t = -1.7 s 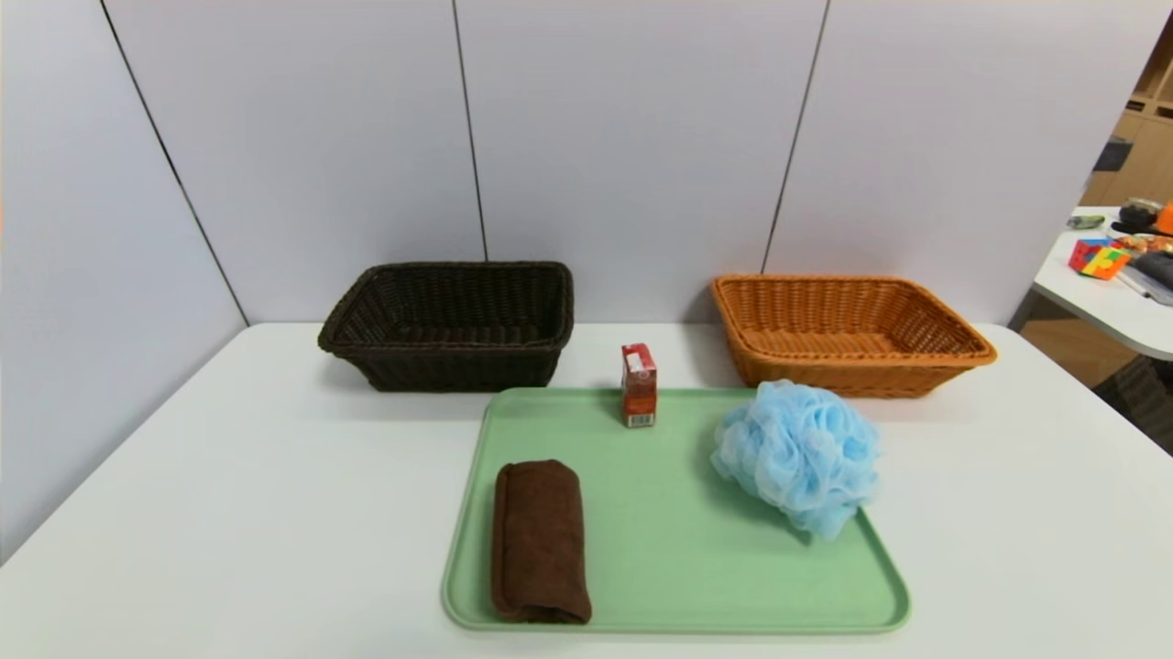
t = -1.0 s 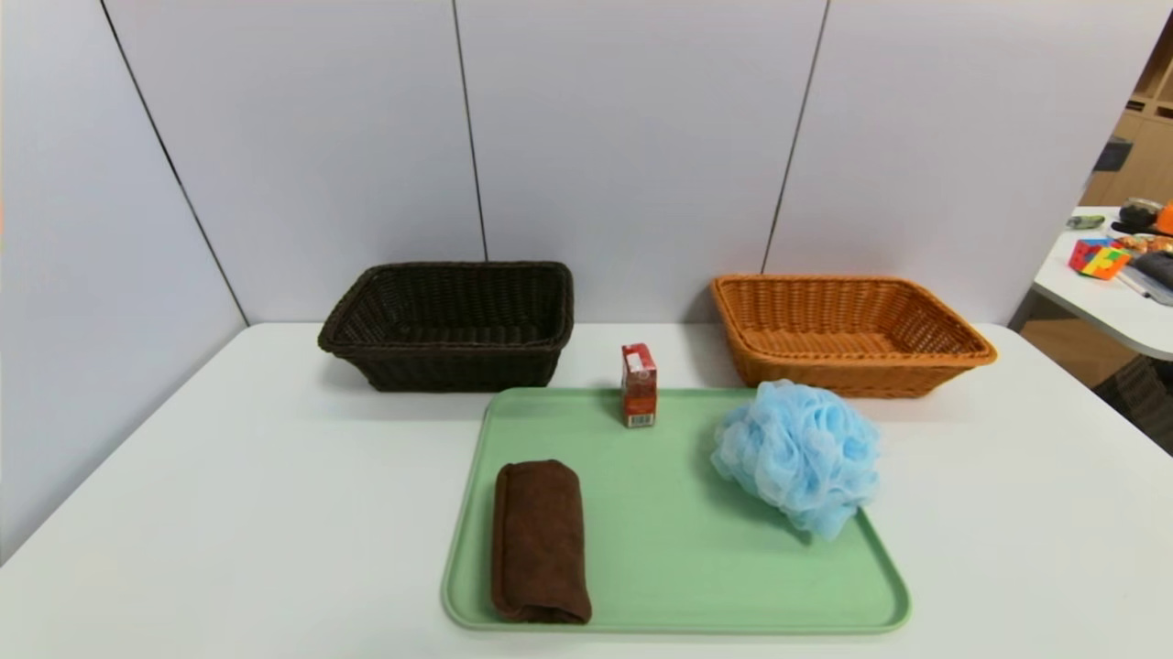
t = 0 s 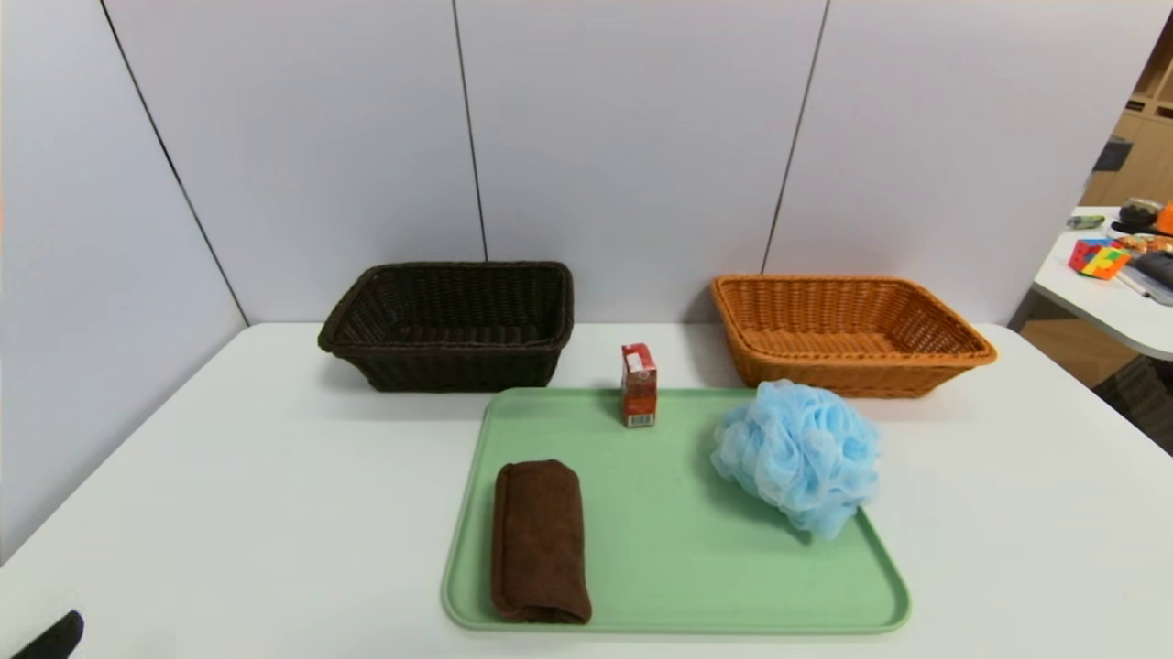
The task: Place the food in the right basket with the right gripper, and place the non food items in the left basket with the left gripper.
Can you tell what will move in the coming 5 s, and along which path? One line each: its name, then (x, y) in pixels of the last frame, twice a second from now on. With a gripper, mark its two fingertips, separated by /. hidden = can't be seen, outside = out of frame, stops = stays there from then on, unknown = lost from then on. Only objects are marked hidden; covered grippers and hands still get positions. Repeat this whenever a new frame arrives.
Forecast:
robot's left gripper: outside/(64, 626) (14, 454)/(142, 456) (197, 369)/(298, 384) (432, 334)/(516, 365) (596, 345)/(685, 389) (695, 373)/(791, 429) (749, 387)/(848, 448) (757, 406)/(850, 466) (756, 418)/(843, 479) (760, 426)/(831, 475) (778, 431)/(796, 444)
robot's right gripper: outside outside (1145, 560)/outside (1116, 557)/outside (1105, 563)/outside (1108, 565)/outside (1109, 576)/outside (1112, 579)/outside (1114, 581)/outside stops

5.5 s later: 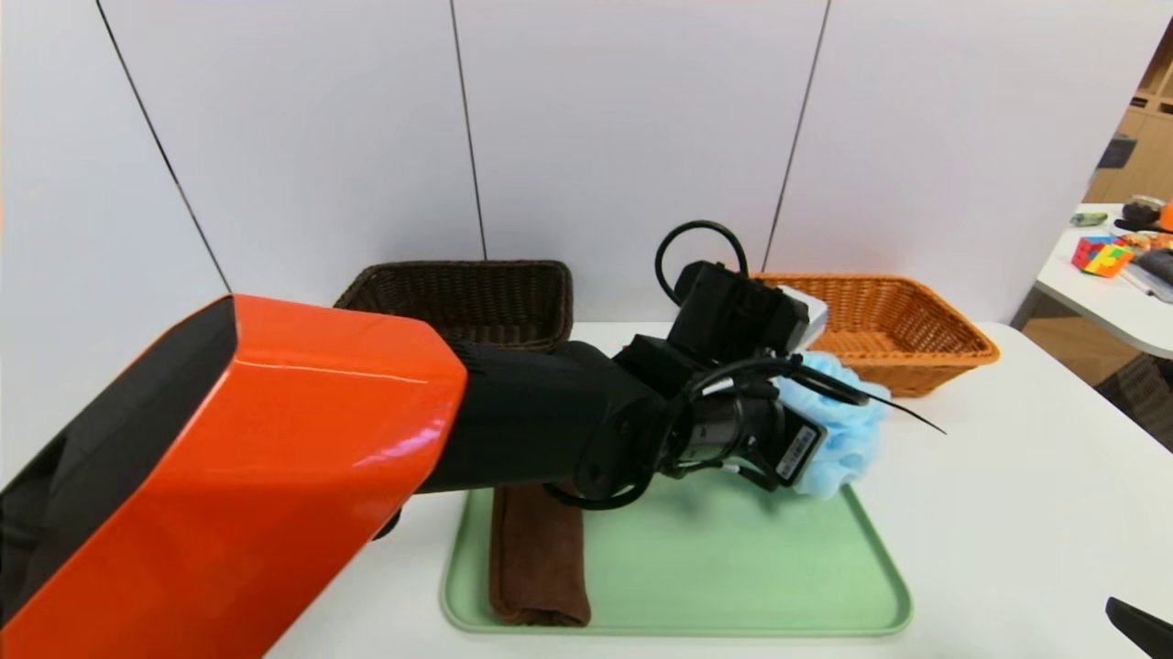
blue bath pouf: (817, 425) (723, 335) (628, 246) (555, 251) (485, 270) (430, 288) (435, 301) (440, 314) stops
robot's left gripper: (773, 406)/(789, 416) (752, 333)/(769, 341) (605, 243)/(620, 246) (438, 223)/(451, 224) (400, 263)/(413, 263) (412, 289)/(423, 289) (414, 297)/(441, 298) (400, 290)/(456, 292) (354, 231)/(430, 228) (345, 290)/(433, 293) (363, 378)/(455, 402)
robot's right gripper: (1113, 591)/outside (1111, 588)/outside (1101, 583)/outside (1087, 575)/outside (1085, 576)/outside (1085, 575)/outside (1086, 575)/outside (1086, 578)/outside (1086, 576)/outside (1079, 562)/(1165, 519) (1009, 500)/(1089, 456)

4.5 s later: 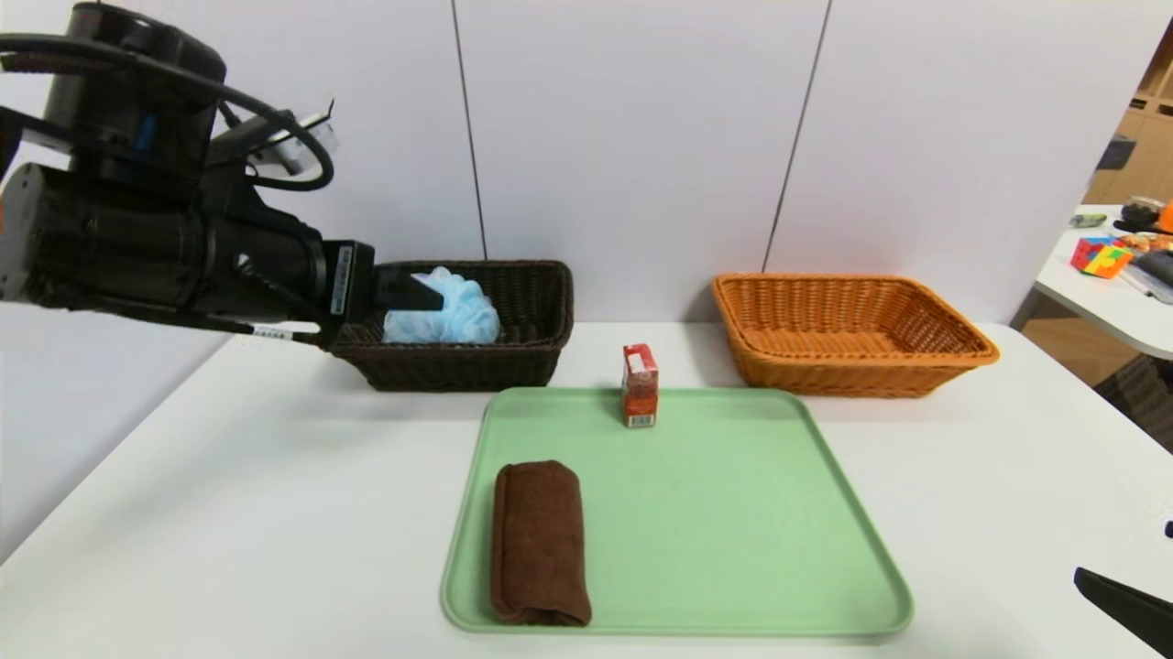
robot's left gripper: (346, 296)/(435, 302) (363, 381)/(455, 406) (366, 392)/(458, 419) (371, 395)/(463, 422) stops
robot's right gripper: (1077, 559)/(1163, 516) (1001, 496)/(1081, 452) (873, 446)/(940, 399) (733, 445)/(797, 391) (657, 428)/(735, 389) (617, 414)/(705, 383) (590, 398)/(679, 373) (585, 398)/(670, 374) (594, 388)/(677, 367) (588, 375)/(667, 355) (598, 370)/(675, 352)

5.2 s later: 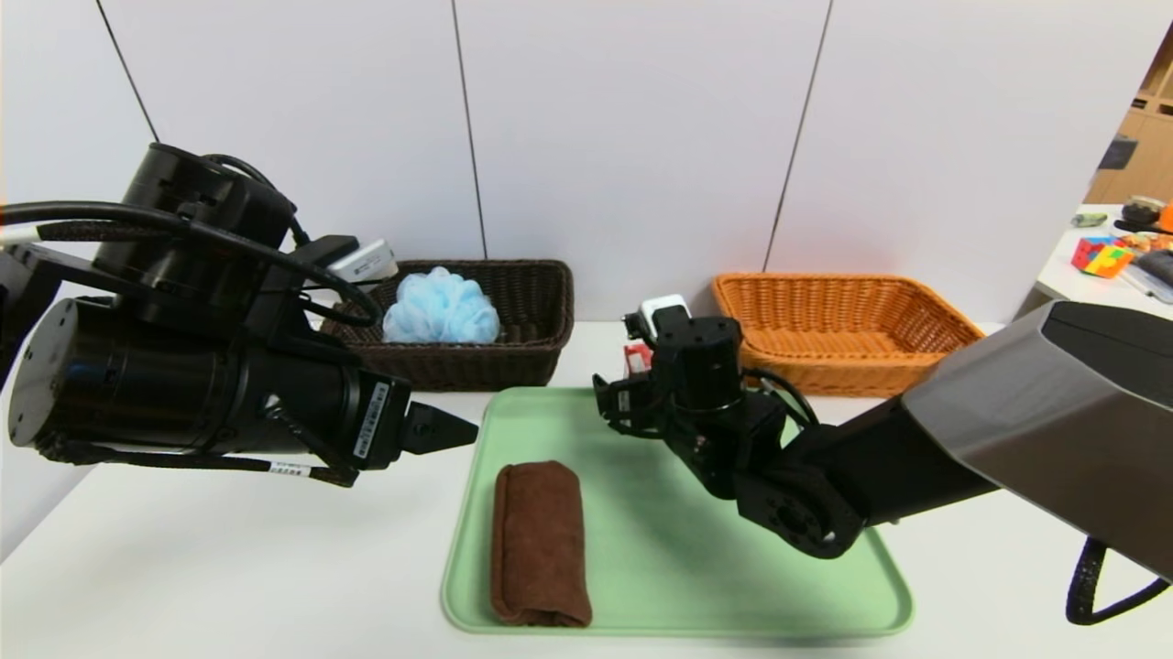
red drink carton: (638, 386) (638, 386) (638, 386) (640, 385) (665, 367) (722, 323) (780, 279) (811, 278) (830, 295) (830, 299) (827, 328)
robot's right gripper: (600, 368)/(676, 350) (597, 365)/(672, 348) (609, 362)/(660, 350) (629, 357)/(644, 353) (634, 345)/(649, 342) (677, 282)/(693, 281) (764, 238)/(781, 238) (821, 246)/(837, 247) (825, 265)/(840, 266) (824, 268)/(839, 269) (807, 268)/(855, 270)

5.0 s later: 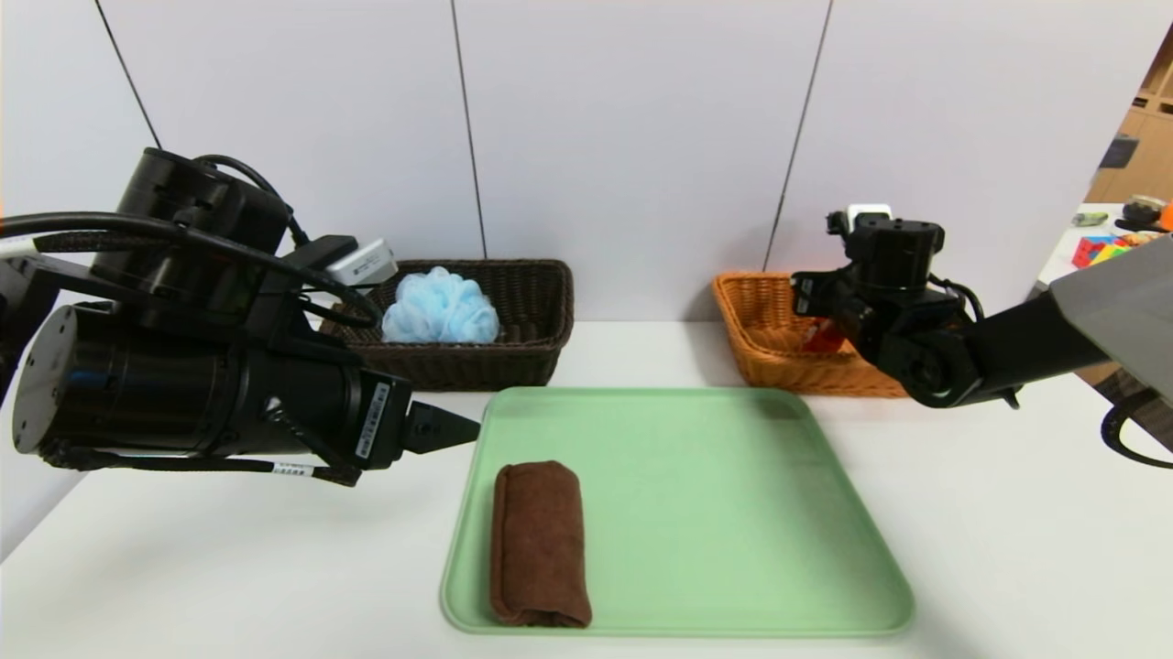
robot's left gripper: (382, 399)/(471, 425) (381, 400)/(470, 426) (378, 402)/(468, 429) (381, 400)/(470, 427) (385, 399)/(474, 427) (387, 402)/(476, 430) (393, 412)/(481, 443) (427, 420)/(513, 455) (492, 444)/(592, 476) (463, 469)/(569, 491) (469, 499)/(575, 513)
robot's right gripper: (807, 268)/(855, 270) (810, 246)/(878, 248) (831, 213)/(918, 216) (803, 248)/(898, 245) (770, 297)/(866, 292) (790, 361)/(888, 346) (843, 462)/(939, 432) (838, 457)/(933, 430) (826, 461)/(919, 434) stops

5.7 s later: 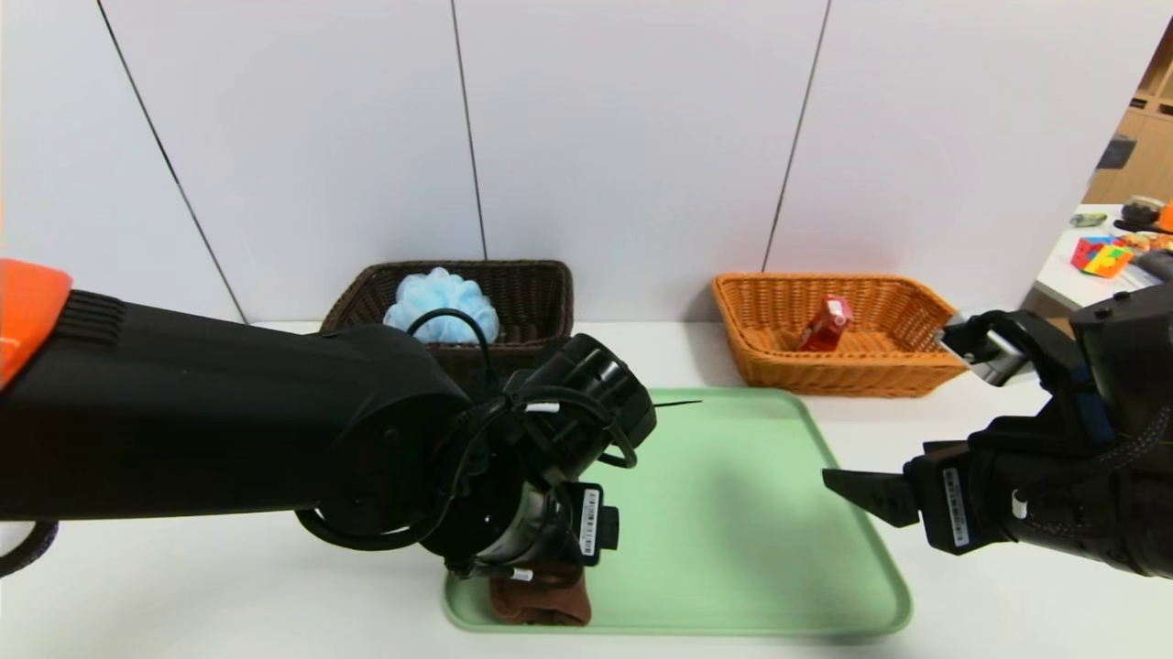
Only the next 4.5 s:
rolled brown towel: (539, 544) (539, 544) (539, 544) (540, 544) (535, 519) (524, 471) (506, 398) (481, 291) (494, 268) (502, 258)
robot's left gripper: (493, 514)/(597, 526) (494, 521)/(597, 534) (494, 522)/(596, 534) (512, 526)/(574, 534) (527, 524)/(556, 527) (512, 485)/(541, 487) (491, 386)/(519, 387) (469, 292)/(495, 290) (485, 268)/(508, 267) (494, 260)/(515, 260)
robot's right gripper: (828, 461)/(922, 435) (832, 460)/(927, 434) (836, 459)/(931, 432) (837, 459)/(932, 432) (839, 460)/(934, 433) (837, 463)/(931, 435) (836, 465)/(930, 437) (832, 475)/(925, 446) (829, 487)/(922, 457) (829, 490)/(921, 459)

